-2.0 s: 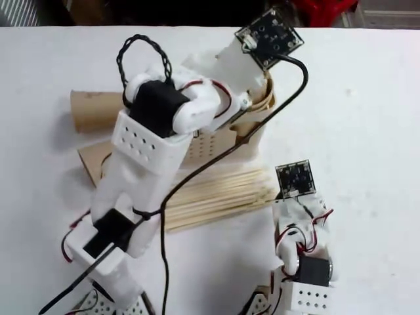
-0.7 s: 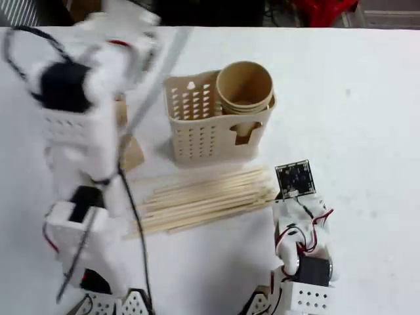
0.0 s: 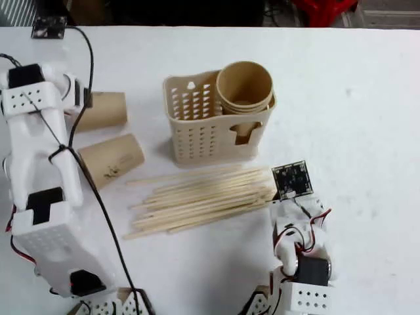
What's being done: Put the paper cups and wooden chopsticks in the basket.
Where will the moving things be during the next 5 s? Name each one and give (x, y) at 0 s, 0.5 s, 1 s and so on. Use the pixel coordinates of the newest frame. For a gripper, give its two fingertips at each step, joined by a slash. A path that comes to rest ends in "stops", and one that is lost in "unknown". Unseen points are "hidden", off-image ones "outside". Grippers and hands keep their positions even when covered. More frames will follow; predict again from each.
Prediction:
brown paper cup: (98, 111) (98, 111) (113, 106) (134, 98) (134, 87) (109, 46) (174, 33) (219, 48) (230, 66) (241, 83) (245, 89)
left gripper: (63, 105)/(91, 100) (71, 108)/(102, 101) (90, 108)/(116, 103) (116, 106)/(131, 105) (127, 92)/(135, 93) (117, 48)/(125, 52) (185, 39)/(193, 44) (217, 43)/(230, 49) (209, 42)/(230, 50) (201, 41)/(230, 51) (166, 68)/(198, 76)

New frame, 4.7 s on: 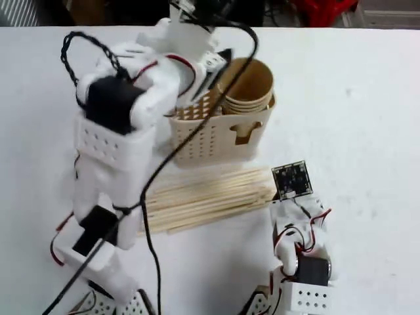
brown paper cup: hidden hidden hidden (123, 177) (121, 174) (118, 171) (112, 170) (99, 162) (107, 106) (209, 48) (228, 64)
left gripper: (199, 41)/(230, 51) (150, 82)/(181, 89) (101, 123)/(132, 126) (84, 146)/(114, 144) (80, 153)/(113, 151) (76, 160)/(111, 159) (80, 160)/(108, 157) (77, 150)/(86, 148) (91, 94)/(100, 93) (199, 36)/(207, 41) (222, 53)/(230, 58)

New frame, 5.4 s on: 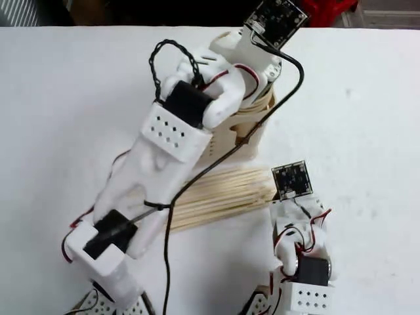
brown paper cup: (245, 89) (245, 89) (244, 90) (243, 86) (240, 73) (244, 90) (245, 91) (246, 96) (248, 94) (260, 83) (273, 83)
brown paper cup: (243, 77) (243, 80) (243, 82) (242, 79) (240, 66) (245, 84) (245, 84) (246, 90) (248, 88) (262, 76) (276, 77)
stack of brown paper cups: (245, 98) (245, 98) (245, 98) (244, 94) (240, 83) (244, 98) (245, 99) (245, 102) (247, 100) (258, 91) (270, 91)
beige perforated basket: (218, 118) (218, 118) (218, 118) (217, 116) (215, 108) (218, 118) (218, 118) (219, 119) (220, 117) (230, 106) (239, 103)
left gripper: (240, 66)/(249, 72) (189, 89)/(198, 94) (138, 113)/(147, 115) (98, 133)/(107, 134) (99, 140)/(108, 140) stops
right gripper: (277, 196)/(285, 196) (271, 164)/(282, 163) (265, 132)/(278, 130) (261, 100)/(275, 97) (264, 77)/(273, 75) (274, 83)/(287, 81) (279, 67)/(297, 65) (262, 98)/(278, 98) (268, 96)/(278, 95) (281, 83)/(289, 83) (294, 84)/(303, 85)

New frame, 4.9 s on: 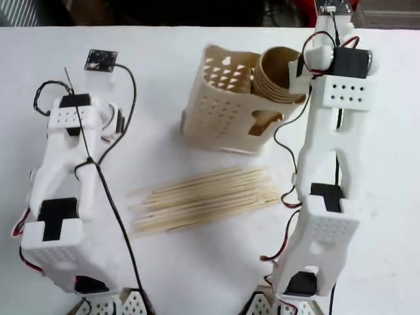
brown paper cup: (276, 82) (262, 89) stops
brown paper cup: (279, 75) (262, 82) stops
stack of brown paper cups: (272, 90) (261, 96) stops
beige perforated basket: (240, 101) (236, 110) stops
wooden chopstick: (207, 190) (207, 190) (207, 190) (207, 190) (207, 190) (207, 190) (210, 191) (212, 192) (214, 193) (215, 192) (217, 186)
pair of wooden chopsticks: (192, 220) (192, 220) (192, 220) (192, 220) (192, 220) (192, 222) (192, 228) (192, 235) (192, 240) stops
left gripper: (99, 140)/(108, 140) (96, 125)/(105, 126) (123, 135)/(131, 141) (161, 186)/(166, 197) (187, 203)/(191, 216) (201, 198)/(206, 211) (202, 195)/(206, 208) (204, 193)/(207, 205) (204, 191)/(208, 203) (204, 189)/(208, 204) (208, 186)/(210, 193)
right gripper: (297, 84)/(305, 85) (283, 84)/(293, 84) (297, 98)/(311, 96) (297, 184)/(307, 182) (295, 221)/(303, 219) (293, 224)/(301, 222) (293, 222)/(301, 221) stops

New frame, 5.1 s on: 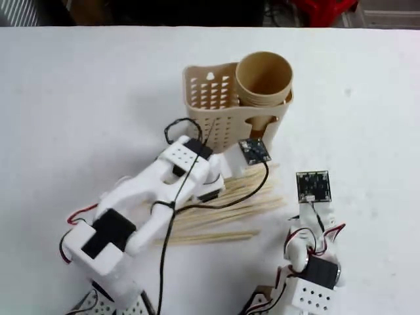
wooden chopstick: (218, 184) (218, 176) (217, 154) (212, 67) (218, 62) (227, 79) (232, 89) stops
small bundle of wooden chopsticks: (214, 197) (215, 197) (215, 197) (215, 197) (215, 197) (215, 197) (215, 197) (216, 196) (217, 188) (225, 171) (222, 114)
left gripper: (209, 185)/(211, 191) (211, 176)/(213, 181) (205, 156)/(208, 161) (209, 68)/(214, 71) (198, 91)/(204, 96) (184, 142)/(190, 150) (189, 194)/(194, 206) (200, 192)/(204, 205) (205, 188)/(208, 196) (204, 176)/(207, 183) (208, 116)/(213, 120)

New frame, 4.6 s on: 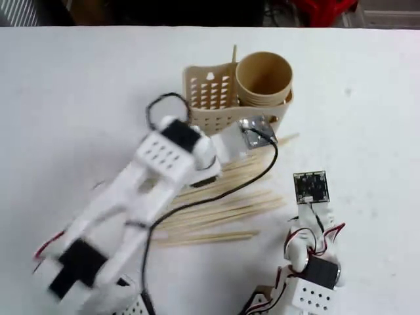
small bundle of wooden chopsticks: (226, 167) (221, 101) (218, 51) (224, 62) (222, 88) stops
left gripper: (203, 173)/(206, 180) (209, 102)/(215, 105) (215, 49)/(223, 50) (214, 64)/(224, 65) (181, 62)/(198, 60) (84, 84)/(100, 80) (73, 144)/(83, 152) (116, 176)/(122, 187) (159, 208)/(162, 221) (193, 234)/(194, 249) (195, 234)/(196, 249)

